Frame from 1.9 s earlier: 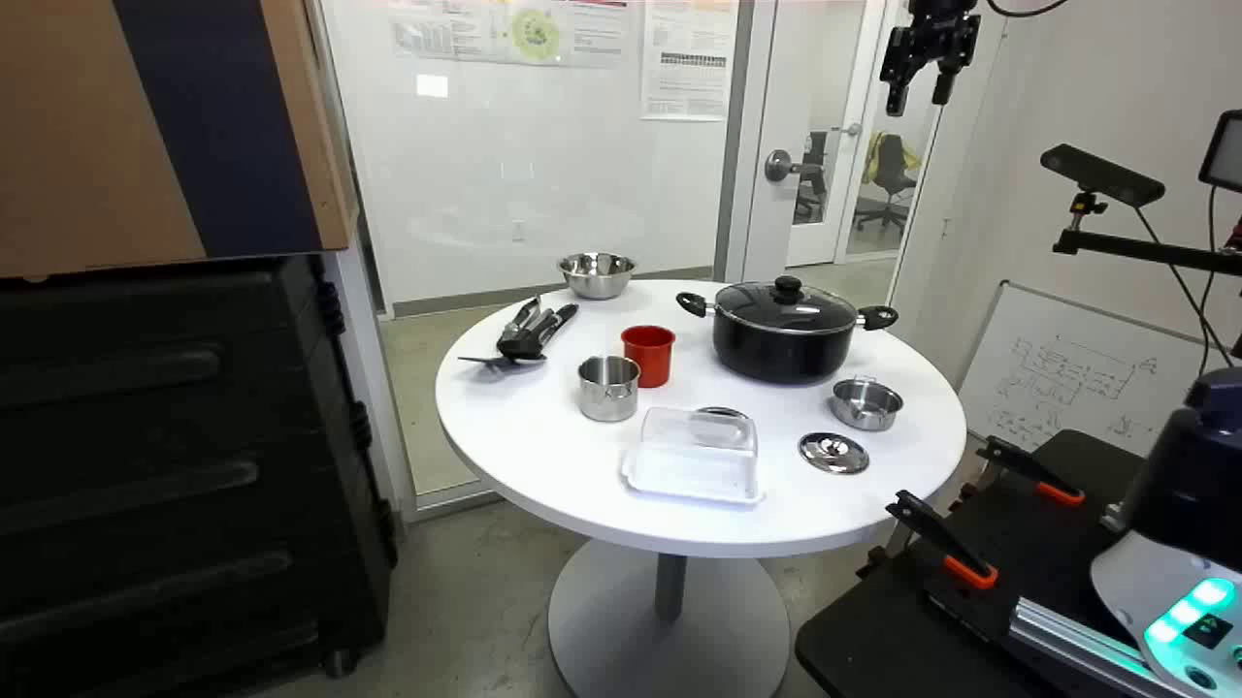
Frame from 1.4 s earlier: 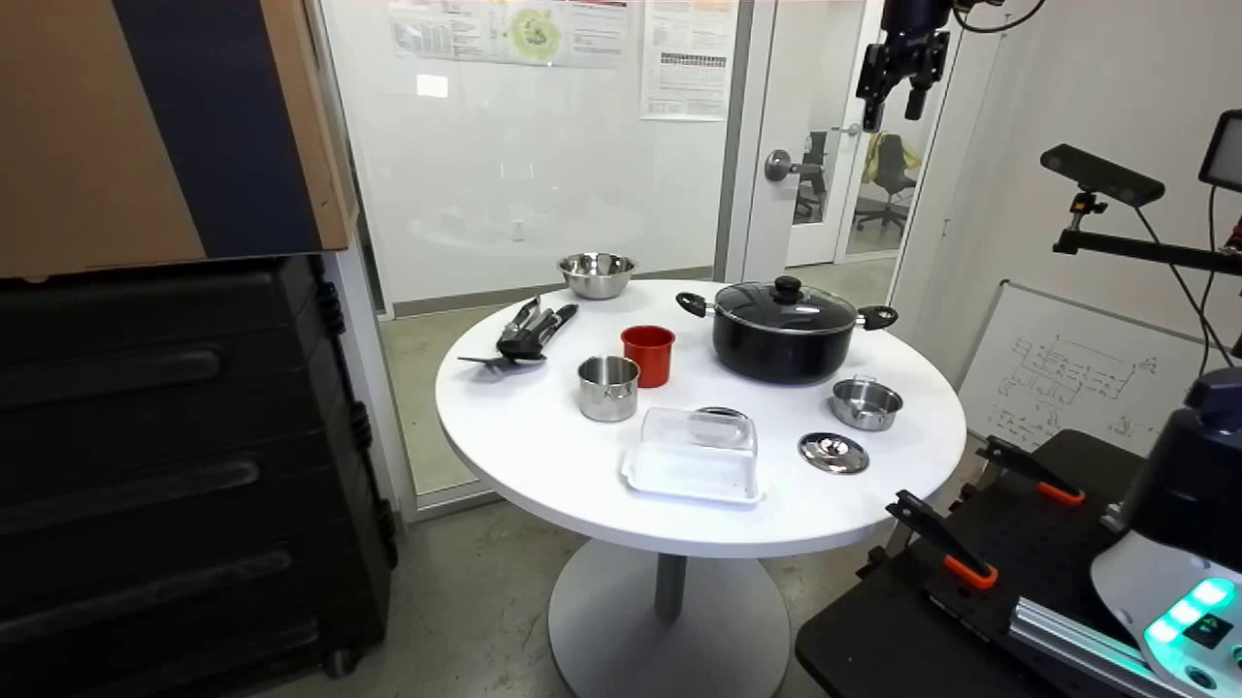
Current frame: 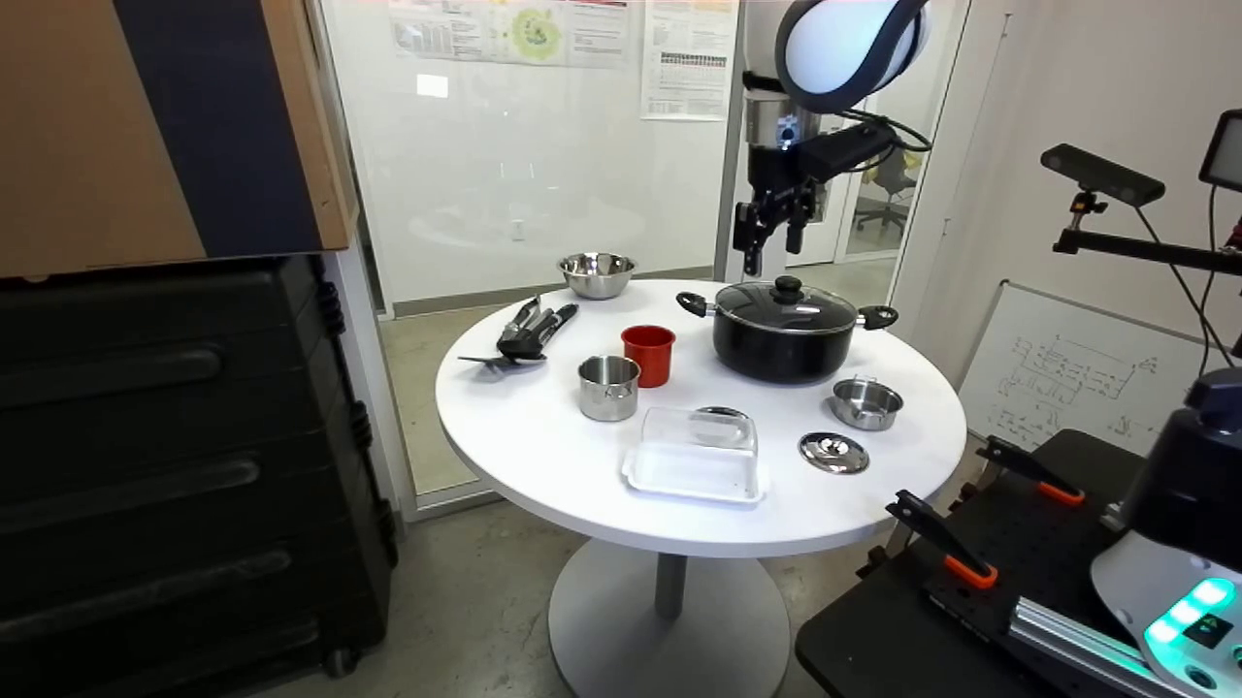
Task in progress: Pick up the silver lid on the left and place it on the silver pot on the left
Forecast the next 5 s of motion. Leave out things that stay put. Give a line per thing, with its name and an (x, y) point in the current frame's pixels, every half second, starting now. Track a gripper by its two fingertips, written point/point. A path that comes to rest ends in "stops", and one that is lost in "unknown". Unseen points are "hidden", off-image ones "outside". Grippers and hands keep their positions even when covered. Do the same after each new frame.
small silver lid: (718, 425) (718, 425) (718, 425) (718, 425) (718, 425) (718, 425) (718, 425) (718, 425) (717, 422) (713, 379) (701, 331)
gripper: (791, 252)/(754, 275) (779, 296)/(735, 310) (769, 356)/(720, 364) (772, 382)/(722, 391) (768, 394)/(718, 402) (756, 403)/(708, 411) (748, 410)/(702, 417) (735, 418)/(713, 422) (723, 421)/(722, 421) (710, 382)/(709, 382) (709, 322)/(708, 322)

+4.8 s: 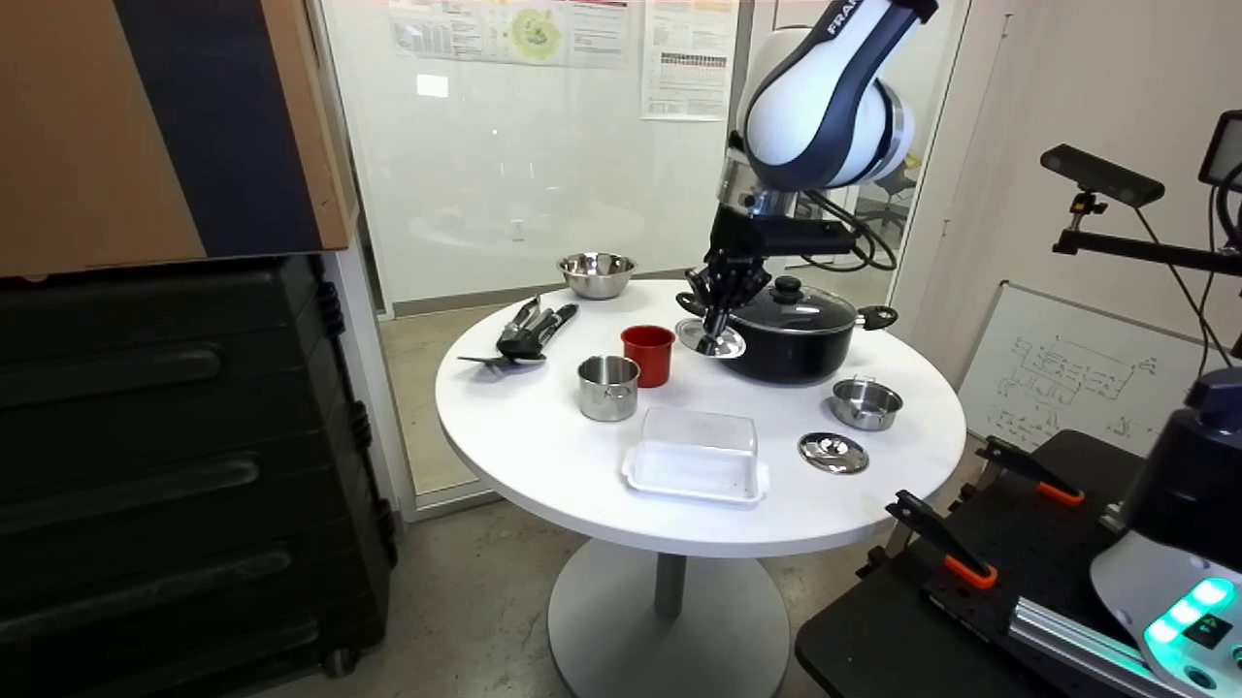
small silver lid: (710, 337) (688, 321) (645, 330) (613, 344) (606, 356) (605, 365) stops
gripper: (711, 335)/(710, 335) (691, 315)/(691, 315) (645, 325)/(644, 325) (610, 340)/(609, 341) (610, 353)/(610, 353) (606, 361)/(605, 361) (601, 363)/(600, 363) (601, 363)/(600, 364) (607, 365)/(606, 365) stops

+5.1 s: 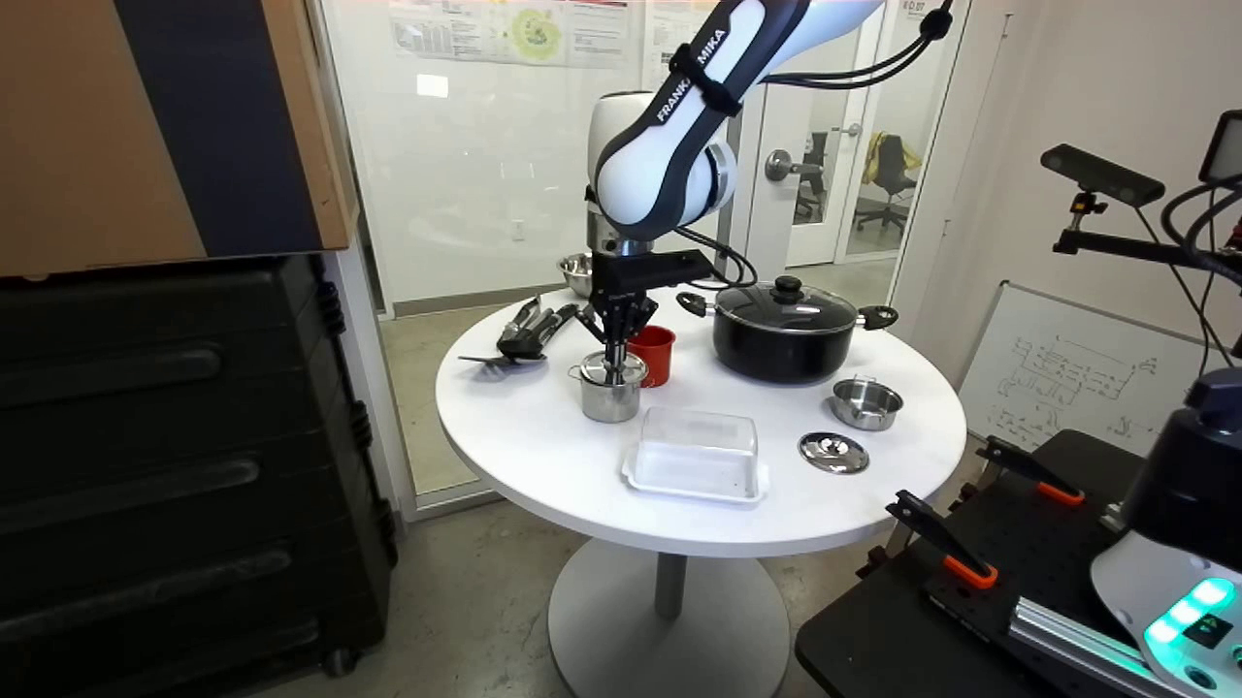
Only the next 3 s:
gripper: (616, 364)/(615, 364) (614, 362)/(613, 362) (613, 363)/(612, 364) (613, 365)/(612, 366) (612, 365)/(607, 366) (625, 364)/(592, 371) (624, 344)/(572, 355)

